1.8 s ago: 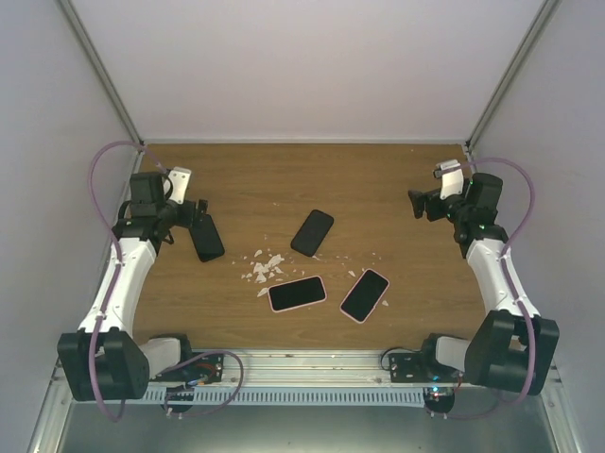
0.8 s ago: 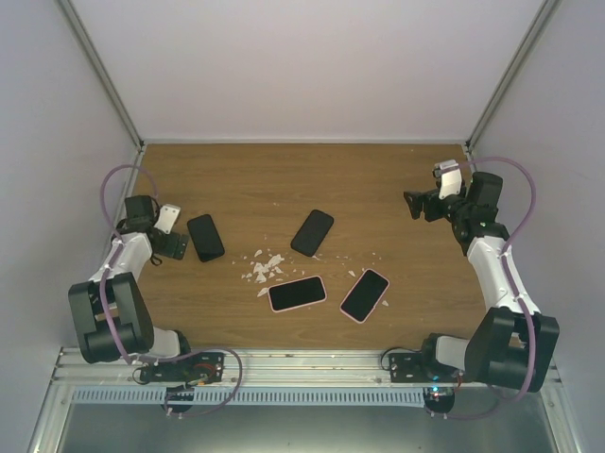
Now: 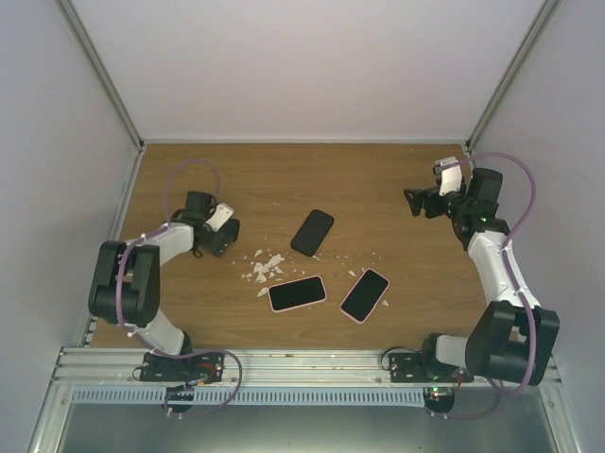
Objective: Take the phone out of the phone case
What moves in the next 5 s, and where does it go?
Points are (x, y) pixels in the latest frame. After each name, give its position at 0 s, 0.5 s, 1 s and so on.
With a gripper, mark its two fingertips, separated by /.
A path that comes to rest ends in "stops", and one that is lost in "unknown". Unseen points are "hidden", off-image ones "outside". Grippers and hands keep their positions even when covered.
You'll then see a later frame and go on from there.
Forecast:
black phone in black case: (214, 233) (214, 229) (214, 226) (215, 229) (218, 235) (221, 238) (223, 238) (223, 234) (227, 232) (261, 213) (296, 196)
robot's left gripper: (198, 226)/(224, 244) (224, 204)/(247, 223) (204, 201)/(227, 213) (201, 212)/(222, 221) (205, 237)/(226, 249) (208, 240)/(234, 255) (212, 235)/(235, 244) (209, 231)/(232, 239) (209, 231)/(233, 240) (243, 211)/(266, 223) (284, 188)/(307, 204)
robot's right gripper: (405, 192)/(437, 183) (406, 190)/(437, 182) (408, 183)/(442, 170) (406, 184)/(439, 170) (405, 185)/(436, 171) (406, 180)/(438, 166) (412, 169)/(446, 159) (417, 152)/(452, 145) (399, 168)/(424, 170) (359, 183)/(380, 186) (326, 183)/(342, 185)

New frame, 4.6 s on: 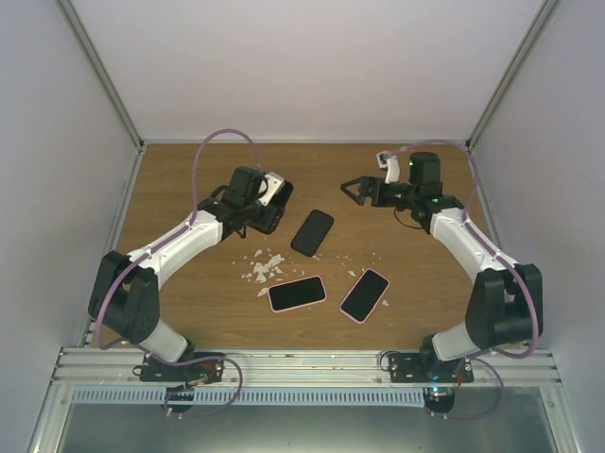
black phone in black case: (272, 207) (304, 193) (314, 191) (324, 190) (340, 186) (351, 183) (353, 192) (351, 200) (348, 200) (350, 189) (356, 178)
robot's left gripper: (259, 200)/(282, 213) (290, 187)/(314, 203) (306, 187)/(329, 205) (311, 190)/(333, 208) (314, 181)/(340, 209) (304, 181)/(317, 207) (307, 201)/(313, 221) (325, 210)/(326, 227) (336, 219)/(336, 221) (336, 203)/(336, 204) (343, 194)/(344, 196)
robot's right gripper: (342, 187)/(362, 189) (324, 184)/(337, 186) (323, 182)/(330, 184) (327, 185)/(328, 186) (350, 173)/(352, 174) (360, 173)/(360, 172) (364, 184)/(363, 181) (358, 191)/(357, 189) (355, 190)/(355, 188) (356, 183)/(353, 174) (356, 172)/(353, 168)

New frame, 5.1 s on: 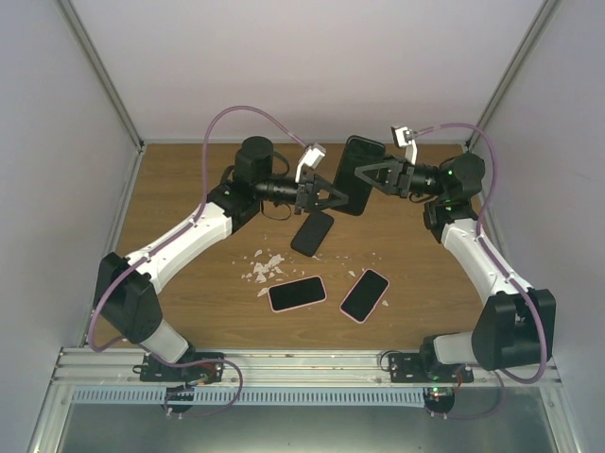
black phone in black case: (357, 176) (362, 176) (371, 177) stops
robot's left gripper: (346, 197)/(346, 199) (344, 194)/(346, 202) (336, 190)/(338, 201) (341, 197)/(343, 206) (341, 197)/(342, 204) (334, 192)/(336, 198) (337, 199)/(337, 211) (341, 201)/(342, 209) (341, 200)/(342, 205) (341, 201)/(343, 209) (340, 199)/(341, 204)
robot's right gripper: (355, 171)/(353, 168) (359, 169)/(358, 168) (371, 170)/(370, 169) stops

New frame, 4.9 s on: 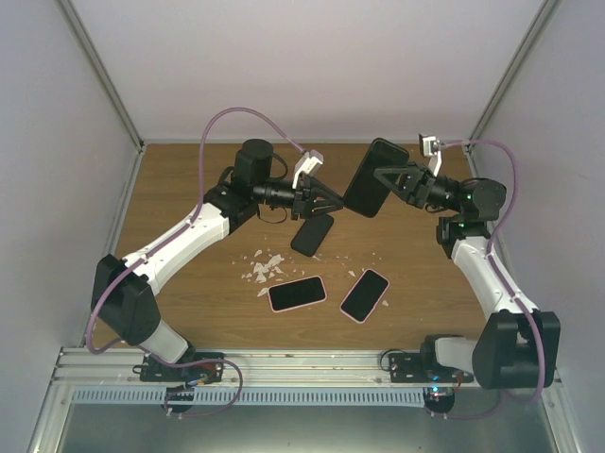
black phone in black case: (375, 177) (376, 176) (376, 177) (375, 178) (373, 187) (372, 193) (372, 192) stops
robot's left gripper: (340, 199)/(341, 204) (341, 198)/(342, 202) (341, 198)/(341, 202) (339, 199)/(340, 202) (318, 194)/(323, 197) (322, 189)/(322, 203) (336, 205)/(337, 217) (338, 210)/(337, 222) (339, 210)/(339, 218) stops
robot's right gripper: (375, 172)/(374, 170) (375, 171)/(374, 170) (375, 172)/(374, 170) (375, 173)/(374, 172) (369, 192)/(367, 190) (371, 186)/(369, 184) stops

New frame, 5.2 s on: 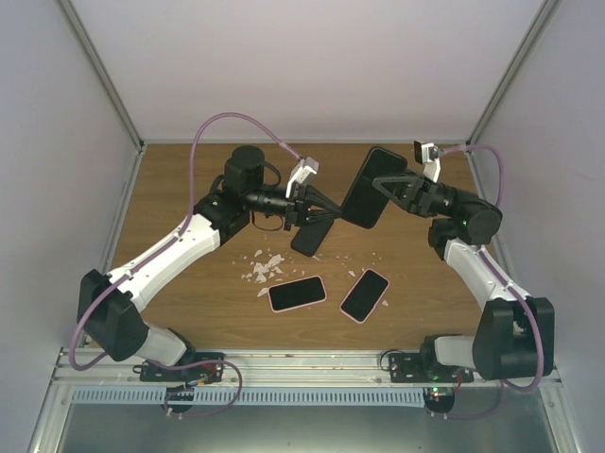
black phone in black case: (372, 187) (371, 189) (369, 193) (367, 197) (361, 199) (357, 204) (354, 209) (355, 206) stops
robot's left gripper: (338, 209)/(338, 212) (335, 204)/(335, 207) (319, 199)/(323, 205) (336, 190)/(333, 210) (354, 201)/(354, 207) (351, 207)/(351, 210) (346, 211)/(346, 214) (345, 209)/(345, 214) (320, 211)/(320, 221) (323, 215)/(322, 227) (324, 217)/(324, 229)
robot's right gripper: (373, 182)/(371, 180) (373, 180)/(372, 179) (371, 188)/(369, 185) (366, 191)/(365, 188) (360, 193)/(359, 190) (360, 185)/(359, 177) (358, 195)/(357, 189) (361, 192)/(360, 190) (365, 187)/(365, 186) stops

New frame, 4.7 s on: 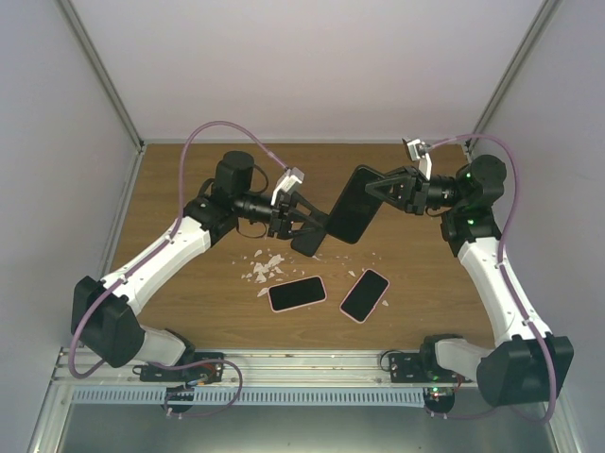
robot's left gripper: (322, 217)/(322, 229) (325, 217)/(325, 228) (325, 217)/(325, 224) (324, 215)/(324, 222) (314, 203)/(318, 208) (307, 200)/(307, 217) (322, 213)/(321, 234) (322, 216)/(323, 230) (320, 216)/(321, 227) (322, 218)/(319, 233) (325, 216)/(323, 230)

